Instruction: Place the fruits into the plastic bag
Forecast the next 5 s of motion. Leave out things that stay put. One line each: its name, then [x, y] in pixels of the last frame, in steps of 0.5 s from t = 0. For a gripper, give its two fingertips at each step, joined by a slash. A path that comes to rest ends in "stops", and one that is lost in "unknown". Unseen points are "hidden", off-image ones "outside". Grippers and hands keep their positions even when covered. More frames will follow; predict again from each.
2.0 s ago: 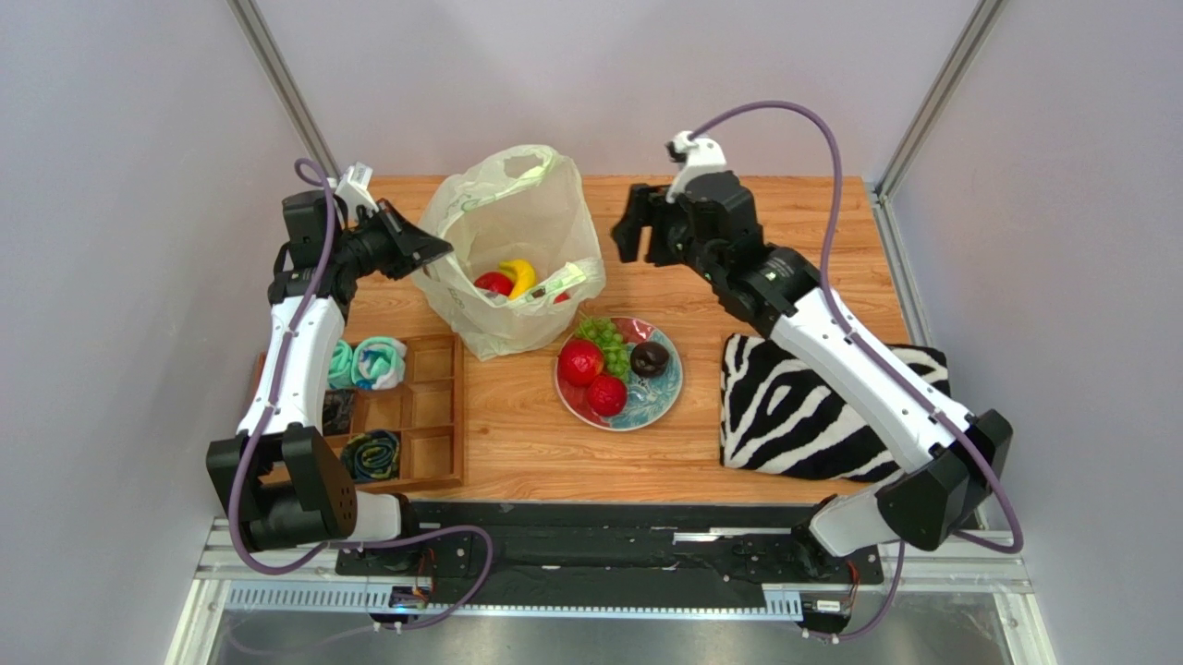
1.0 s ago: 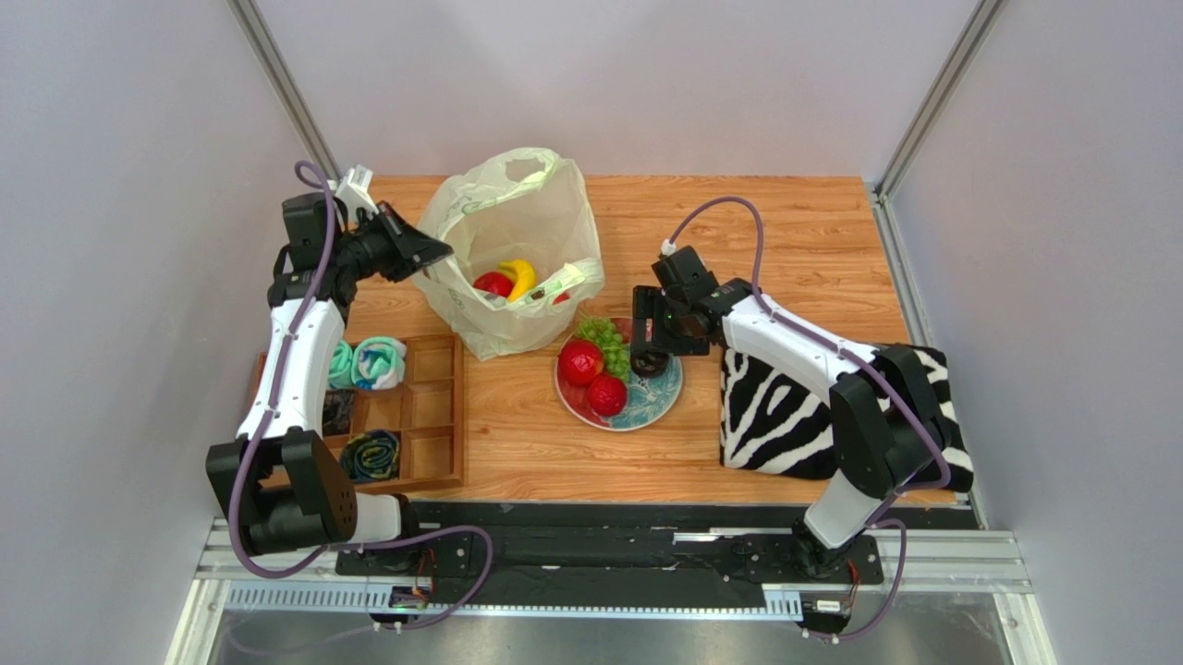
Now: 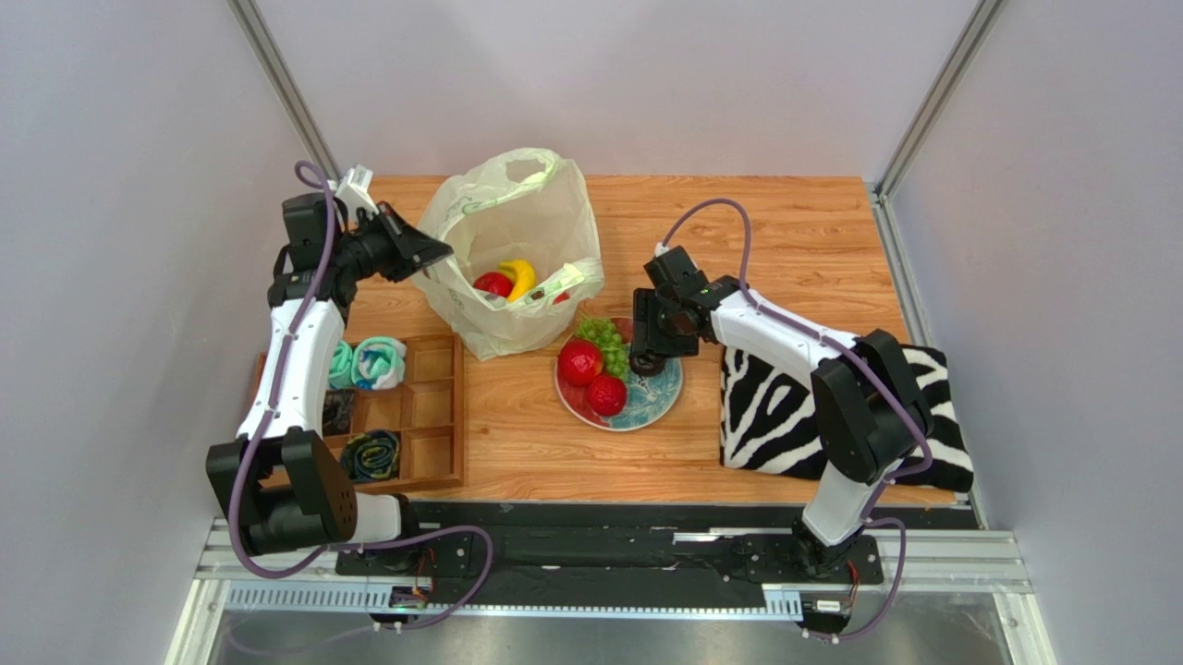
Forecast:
dark purple fruit: [649, 360] [621, 299] [558, 216] hidden hidden hidden hidden hidden hidden hidden hidden
robot's right gripper: [635, 352]/[665, 354] [636, 279]/[668, 281] [550, 201]/[581, 199] [503, 272]/[542, 261] [503, 272]/[544, 260] [526, 242]/[569, 232] [644, 285]/[682, 290] [629, 346]/[656, 349] [619, 353]/[639, 355] [618, 356]/[629, 357] [622, 354]/[625, 354]

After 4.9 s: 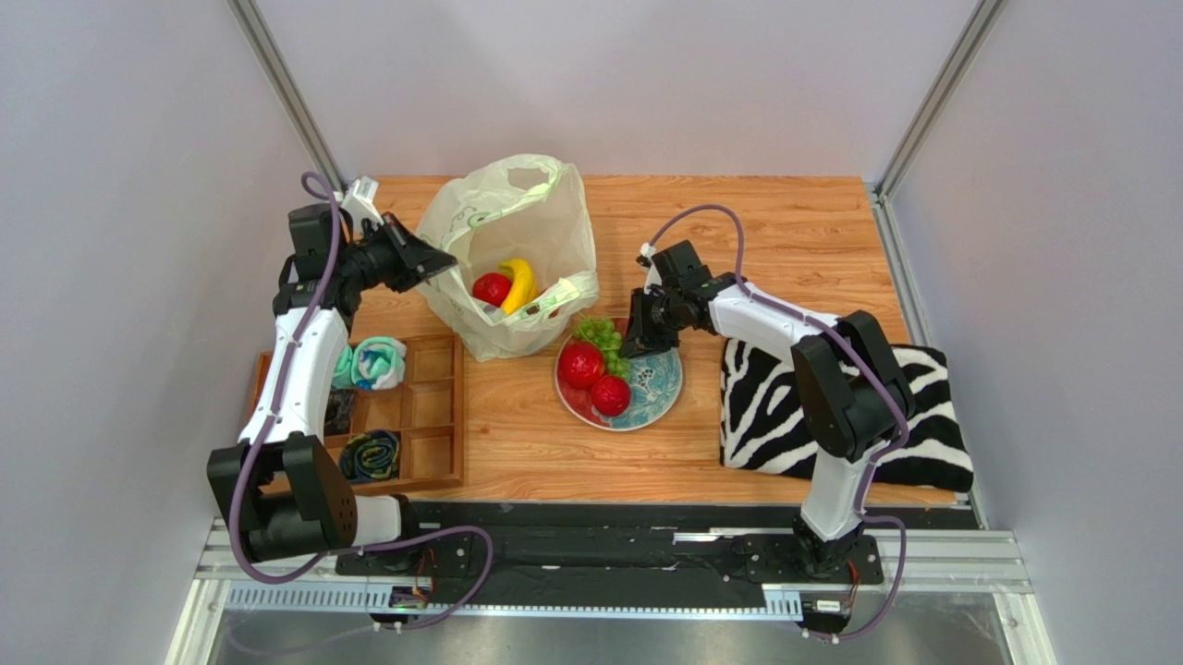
green grapes: [604, 345] [616, 347] [641, 345] [665, 318] [623, 222] [567, 240] [539, 261] [539, 299] stops
robot's right gripper: [620, 355]/[624, 355] [632, 345]/[635, 345] [655, 340]/[658, 340] [672, 314]/[675, 314] [646, 219]/[648, 219] [573, 229]/[575, 229] [547, 234]/[549, 233] [517, 254]/[548, 246] [519, 250]/[551, 241] [629, 307]/[669, 295] [628, 368]/[665, 356]

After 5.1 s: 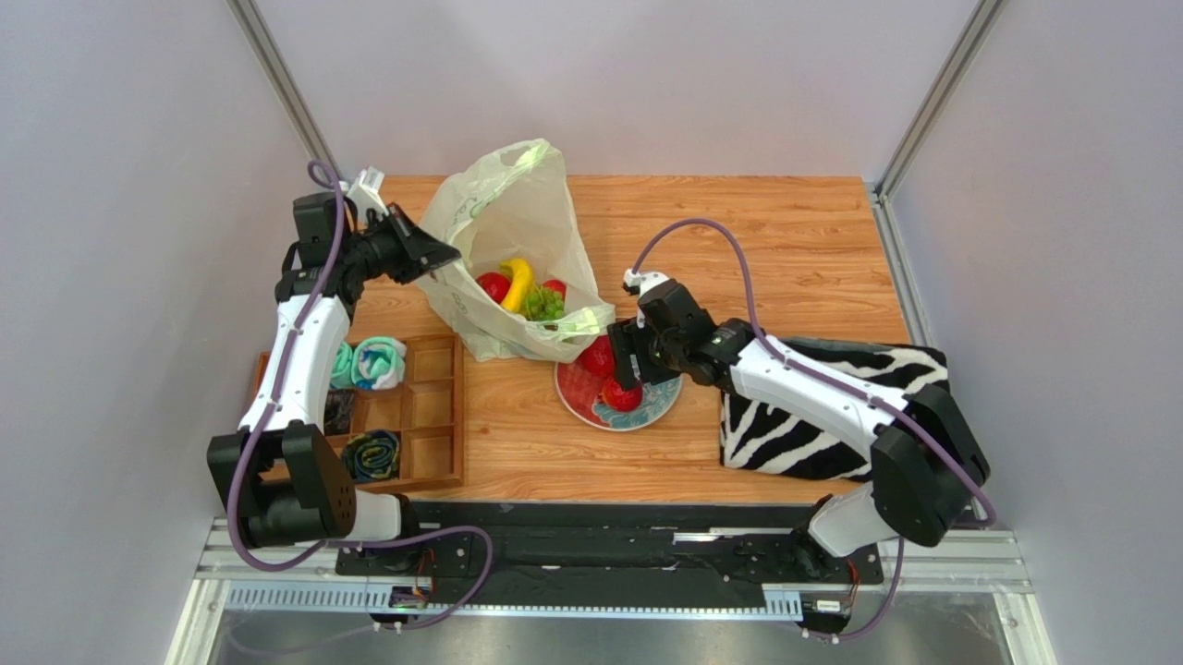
small red apple: [621, 392] [621, 392] [625, 392] [631, 383] [639, 338] [591, 256] [547, 286] [544, 290] [540, 314] stops
robot's right gripper: [616, 377]/[653, 365] [605, 383]/[640, 371] [605, 394]/[640, 382] [617, 391]/[645, 382] [634, 345]/[665, 336] [562, 243]/[595, 230] [536, 290]/[565, 276] [525, 289]/[564, 269] [524, 285]/[562, 267] [614, 268]/[658, 258] [624, 351]/[663, 340]

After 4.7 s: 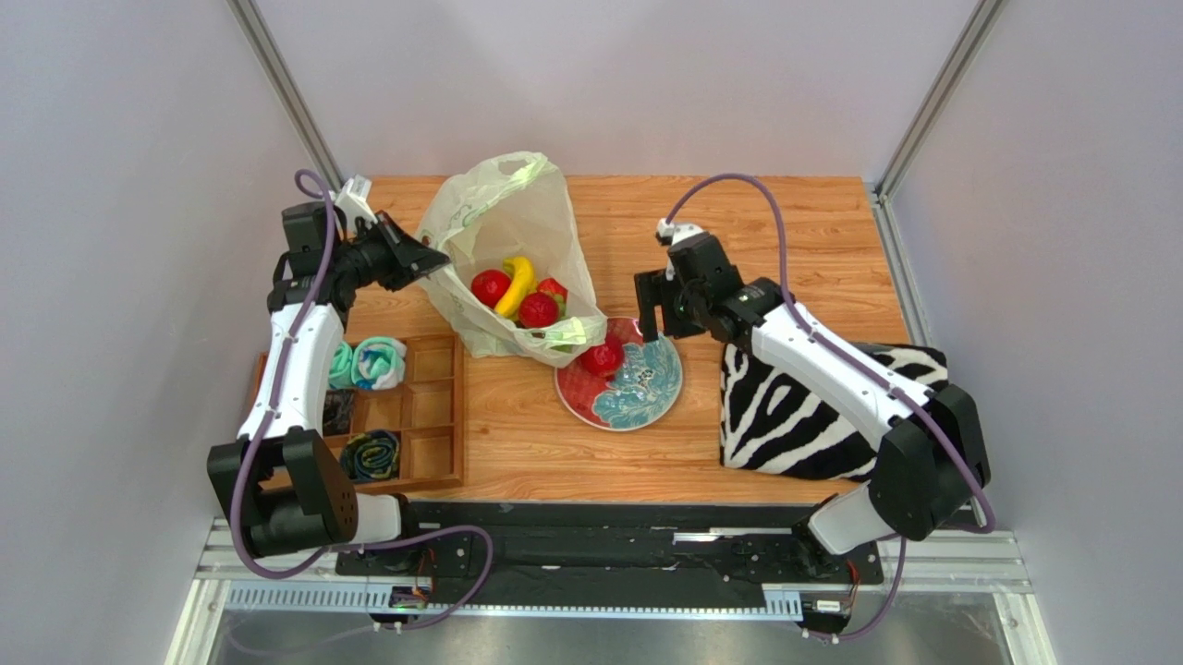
large red apple: [601, 357] [601, 357] [601, 357] [605, 360] [614, 360] [632, 303] [554, 260] [519, 298] [499, 322] [492, 331] [492, 331]
robot's right gripper: [641, 328]/[683, 319] [595, 354]/[632, 341] [577, 346]/[613, 331] [585, 360]/[617, 346] [590, 358]/[622, 344] [614, 299]/[651, 287] [528, 249]/[566, 235] [496, 303]/[529, 285] [486, 304]/[526, 281] [491, 297]/[531, 274] [557, 258]/[599, 245]

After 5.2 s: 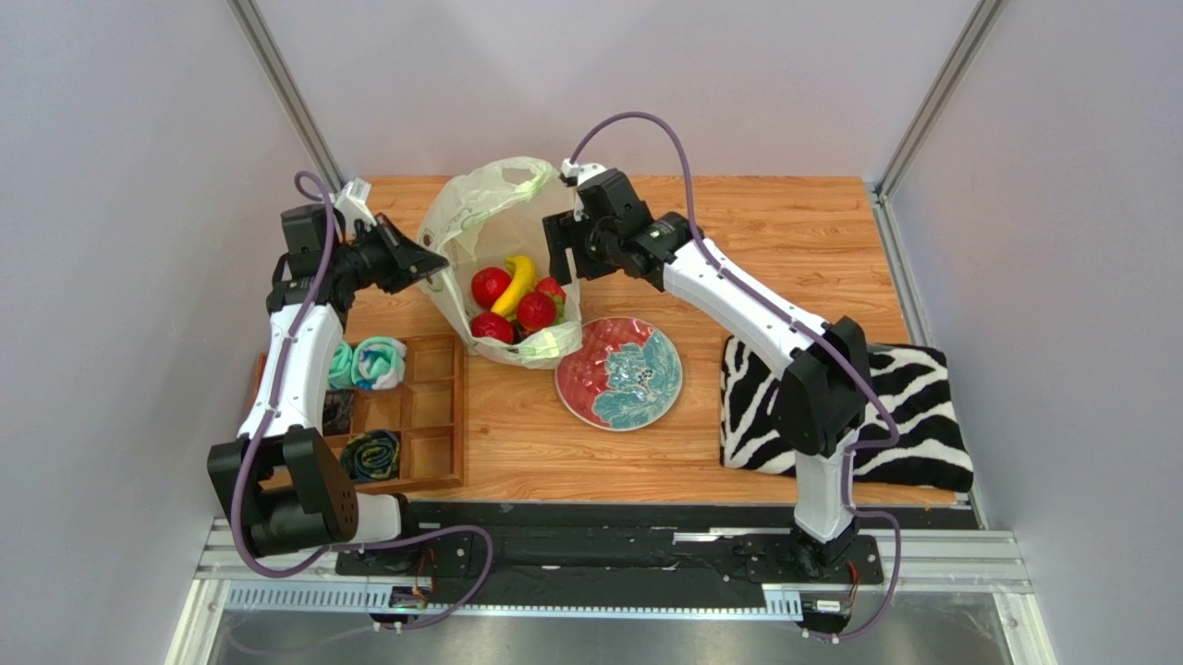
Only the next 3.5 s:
pale green plastic bag: [503, 262] [499, 261] [494, 211] [502, 205] [505, 201] [519, 224] stops
green grapes: [540, 316] [538, 314] hidden [519, 279] hidden hidden hidden hidden
small red apple: [534, 312] [534, 310] [509, 267] [508, 273] hidden hidden hidden hidden
round red fruit: [492, 286] [492, 286] [479, 251] [499, 247] [512, 250] [517, 260] stops
yellow banana: [518, 288] [518, 285] [500, 243] [519, 242] [527, 248] [536, 258] stops
robot's left gripper: [445, 261]/[445, 261] [444, 252]/[444, 252] [423, 155]/[423, 155] [436, 185]/[436, 185] [431, 161]/[431, 161] [433, 211]/[443, 197] [391, 199]/[426, 178] [359, 241]/[407, 227]
robot's right gripper: [553, 272]/[592, 261] [555, 279]/[555, 279] [542, 190]/[543, 190] [545, 210]/[545, 210] [555, 180]/[555, 180] [545, 210]/[564, 214] [556, 192]/[599, 194] [662, 243]/[711, 244]

